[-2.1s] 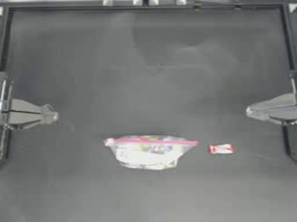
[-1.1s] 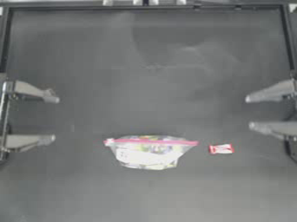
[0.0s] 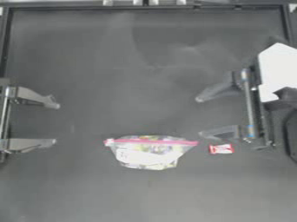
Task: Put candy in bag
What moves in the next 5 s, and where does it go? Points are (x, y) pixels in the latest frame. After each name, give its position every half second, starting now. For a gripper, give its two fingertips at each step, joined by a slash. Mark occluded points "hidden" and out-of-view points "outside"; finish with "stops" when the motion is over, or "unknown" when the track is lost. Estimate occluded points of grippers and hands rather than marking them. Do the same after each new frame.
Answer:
robot's right gripper: (201, 129)/(200, 88) (167, 129)/(167, 89) (139, 140)/(139, 101) (122, 153)/(121, 114) (115, 156)/(114, 119) (111, 158)/(109, 122) (108, 155)/(106, 121) (106, 157)/(105, 124) (107, 157)/(105, 126) (106, 158)/(105, 129) (107, 151)/(106, 135)

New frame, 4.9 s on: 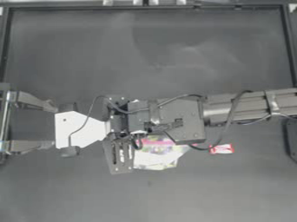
robot's left gripper: (54, 105)/(48, 144) (54, 106)/(49, 144) (55, 107)/(49, 144) (58, 109)/(53, 146) (75, 114)/(69, 151) (95, 119)/(92, 154) (110, 127)/(106, 160) (117, 129)/(114, 163) (119, 130)/(115, 163) (119, 134)/(116, 158) (119, 134)/(117, 158)
robot's right gripper: (107, 153)/(106, 134) (107, 143)/(107, 141) (107, 144)/(107, 142) (111, 144)/(111, 142) (118, 141)/(118, 139) stops

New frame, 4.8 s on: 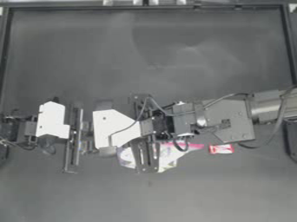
robot's left gripper: (119, 134)/(116, 158) (123, 136)/(120, 158) (121, 147)/(121, 148) (119, 147)/(119, 148) stops
robot's right gripper: (119, 141)/(119, 139) (120, 143)/(120, 141) (120, 143)/(120, 141) (123, 143)/(123, 141) (133, 139)/(133, 137) (146, 141)/(146, 139) (161, 142)/(161, 140) (174, 142)/(174, 141) (186, 145)/(186, 143) (200, 147)/(200, 145) (207, 149)/(208, 147)

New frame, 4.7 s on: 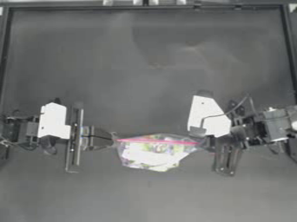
clear zip bag with pink seal: (154, 152) (153, 148) (153, 144) (152, 140) (151, 132) (151, 124) (153, 127) (154, 129) (154, 131) stops
robot's left gripper: (117, 147)/(117, 148) (117, 147)/(117, 148) (117, 143)/(117, 145) (116, 131)/(116, 133) (116, 119)/(116, 121) (116, 115)/(117, 116) (120, 117)/(120, 119) (122, 120)/(123, 121) (126, 126)/(126, 128) (127, 131)/(127, 132) (128, 132)/(128, 133)
robot's right gripper: (204, 147)/(205, 146) (207, 149)/(207, 147) (197, 143)/(198, 141) (192, 130)/(192, 128) (190, 118)/(191, 116) (190, 113)/(191, 111) (189, 116)/(190, 114) (188, 121)/(188, 119) (187, 123)/(187, 122) (186, 127)/(186, 125) (186, 126)/(187, 125)

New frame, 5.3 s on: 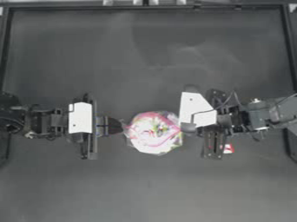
robot's right gripper: (187, 126)/(187, 125) (182, 141)/(186, 112) (181, 140)/(186, 109) (192, 133)/(198, 100) (217, 136)/(222, 101) (232, 143)/(234, 108) (232, 152)/(234, 118) (226, 156)/(228, 123) (220, 160)/(223, 129) (217, 164)/(220, 135) (215, 165)/(219, 135)

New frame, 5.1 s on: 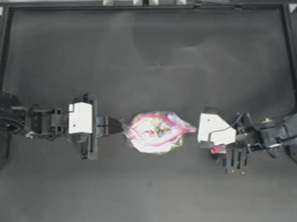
red and white wrapped candy: (221, 149) (221, 149) (221, 149) (223, 148) (216, 140) (198, 128) (169, 121) (158, 122) (154, 124) (153, 128) (153, 131)
robot's right gripper: (215, 165)/(219, 136) (215, 164)/(219, 138) (217, 158)/(219, 144) (218, 156)/(219, 145) (212, 147)/(214, 135) (193, 130)/(195, 117) (162, 123)/(164, 110) (152, 125)/(153, 113) (148, 130)/(150, 118) (146, 141)/(150, 110) (145, 139)/(149, 107)

